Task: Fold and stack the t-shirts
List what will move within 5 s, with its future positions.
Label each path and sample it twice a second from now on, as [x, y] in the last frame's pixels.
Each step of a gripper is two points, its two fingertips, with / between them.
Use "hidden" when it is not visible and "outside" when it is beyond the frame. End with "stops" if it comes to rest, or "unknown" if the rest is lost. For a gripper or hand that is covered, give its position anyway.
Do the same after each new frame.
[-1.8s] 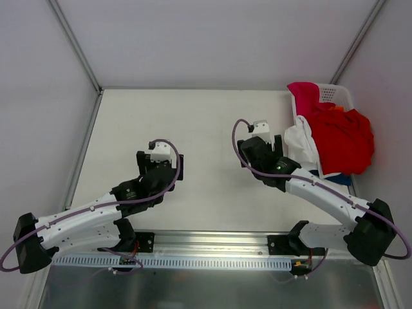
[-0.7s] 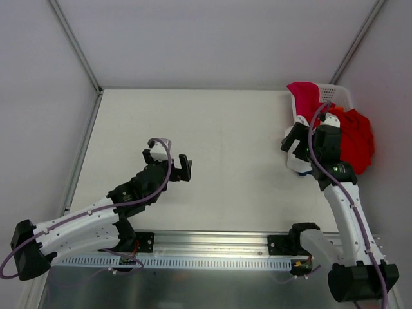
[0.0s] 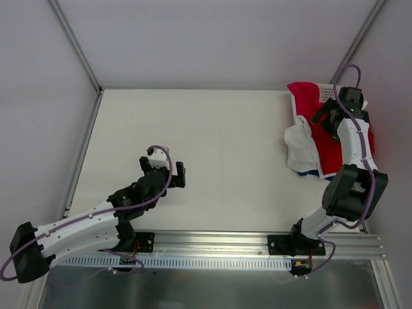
red t-shirt: [340, 140] [340, 138] [337, 136] [211, 103] [221, 167] [224, 171] stops
robot's left gripper: [160, 164]/[184, 168] [161, 166]/[184, 170] [162, 167]/[185, 171] [158, 167]/[181, 170] [151, 169]/[174, 170] [161, 164]/[185, 167] [159, 167]/[182, 170] [157, 170]/[180, 173] stops
robot's right gripper: [316, 125]/[335, 139] [330, 139]/[330, 139] [325, 132]/[325, 132] [220, 90]/[220, 90] [238, 144]/[238, 144] [227, 154]/[250, 154] [211, 165]/[234, 163] [212, 180]/[231, 179] [213, 180]/[232, 178] [216, 175]/[233, 174] [215, 179]/[231, 177]

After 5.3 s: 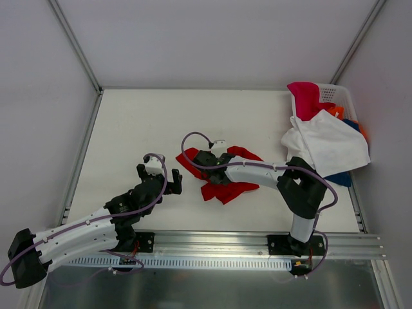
red t-shirt: [223, 173] [223, 173] [222, 173] [222, 176] [223, 178] [224, 177] [224, 176] [223, 177] [228, 176] [239, 172] [242, 171]
robot's left gripper: [158, 171]/[180, 174] [158, 171]/[180, 174] [158, 171]/[181, 175] [159, 172]/[182, 177] [159, 172]/[182, 177] [159, 172]/[182, 177] [159, 172]/[182, 176] [159, 172]/[182, 176] [162, 173]/[184, 178] [181, 171]/[202, 178] [189, 159]/[208, 169]
robot's right gripper: [220, 178]/[225, 177] [222, 178]/[222, 178] [219, 164]/[219, 164] [225, 160]/[227, 159] [225, 163]/[229, 163] [208, 174]/[217, 172] [210, 174]/[214, 173] [216, 173]/[216, 173] [223, 143]/[223, 143] [256, 141]/[256, 141] [223, 111]/[223, 111]

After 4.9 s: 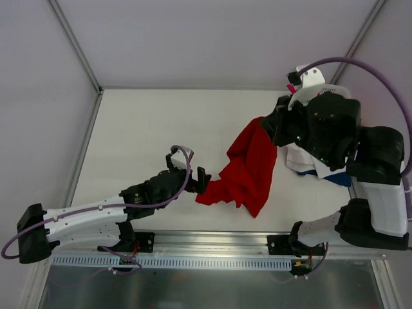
red t-shirt: [247, 170] [227, 174] [207, 179] [228, 176] [224, 179] [225, 183] [225, 186] [223, 187] [223, 189] [222, 190] [220, 192]
robot's left gripper: [190, 165]/[210, 174] [169, 155]/[184, 175] [175, 167]/[196, 177] [172, 174]/[195, 182] [174, 163]/[197, 172] [157, 160]/[179, 160] [182, 160]/[199, 162] [171, 173]/[190, 170] [180, 185]/[198, 181] [180, 185]/[194, 182] [181, 181]/[193, 179]
robot's right gripper: [261, 120]/[261, 120] [159, 132]/[159, 132] [242, 122]/[242, 122] [264, 127]/[264, 127] [264, 133]/[264, 133] [270, 142]/[270, 142] [276, 145]/[276, 145] [273, 147]/[273, 147] [270, 150]/[270, 150] [268, 153]/[268, 153] [266, 156]/[266, 156]

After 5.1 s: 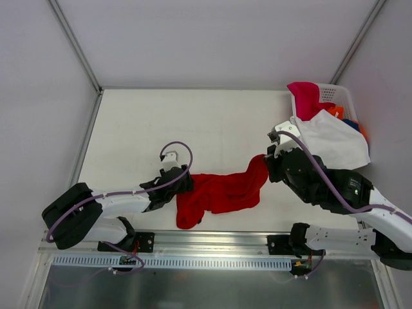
red t-shirt: [220, 192] [219, 192] [219, 192] [219, 192] [217, 187] [213, 178] [200, 195] [189, 238] [202, 242] [213, 232] [214, 226]
robot's left gripper: [180, 181]/[192, 179] [181, 170]/[191, 169] [182, 171]/[188, 171] [185, 176]/[185, 176] [187, 161]/[187, 161] [150, 141]/[151, 141] [106, 161]/[107, 162] outside [87, 214]/[87, 215] [143, 165]/[143, 165] [153, 151]/[153, 151]
robot's right gripper: [265, 156]/[265, 156] [262, 158]/[262, 158] [262, 159]/[262, 159] [265, 163]/[265, 163] [266, 163]/[266, 163] [282, 152]/[282, 152] [290, 173]/[290, 173] [341, 199]/[341, 199] [321, 190]/[321, 190] [289, 173]/[289, 173] [272, 166]/[272, 166]

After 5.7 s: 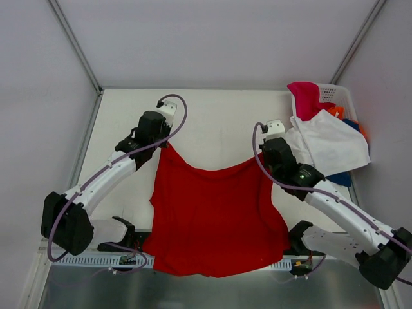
red t-shirt: [216, 218] [215, 198] [215, 178] [215, 173] [215, 172] [215, 172] [215, 172] [215, 172] [215, 172] [215, 172] [215, 168]
robot's left gripper: [163, 133]/[164, 133] [170, 117]/[170, 117] [169, 106]/[169, 106] [150, 96]/[169, 102] [136, 76]/[159, 80] [158, 122]/[158, 122] [169, 121]/[170, 121] [179, 128]/[179, 128] [191, 126]/[192, 126] [185, 134]/[186, 134] [184, 129]/[185, 130]
robot's right gripper: [271, 150]/[271, 150] [263, 137]/[263, 137] [261, 121]/[261, 121] [254, 116]/[273, 111] [264, 100]/[285, 97] [271, 123]/[271, 123] [275, 134]/[275, 134] [277, 137]/[277, 137] [277, 140]/[277, 140] [282, 141]/[282, 141] [283, 142]/[283, 142]

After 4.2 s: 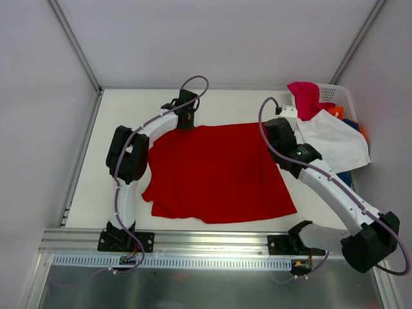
robot's left gripper: [188, 128]/[188, 128] [185, 132]/[186, 132] [186, 125]/[186, 125] [192, 114]/[192, 114] [175, 120]/[192, 120] [168, 129]/[184, 120] [183, 128]/[194, 117] [175, 130]/[186, 120] [176, 128]/[186, 118] [176, 123]/[186, 113] [178, 123]/[184, 116]
robot's right gripper: [278, 141]/[278, 141] [283, 140]/[283, 140] [283, 143]/[283, 143] [285, 144]/[285, 144] [282, 145]/[283, 145] [271, 152]/[283, 152] [280, 155]/[293, 156] [279, 158]/[291, 158] [278, 158]/[290, 159] [276, 160]/[288, 160] [275, 160]/[286, 160]

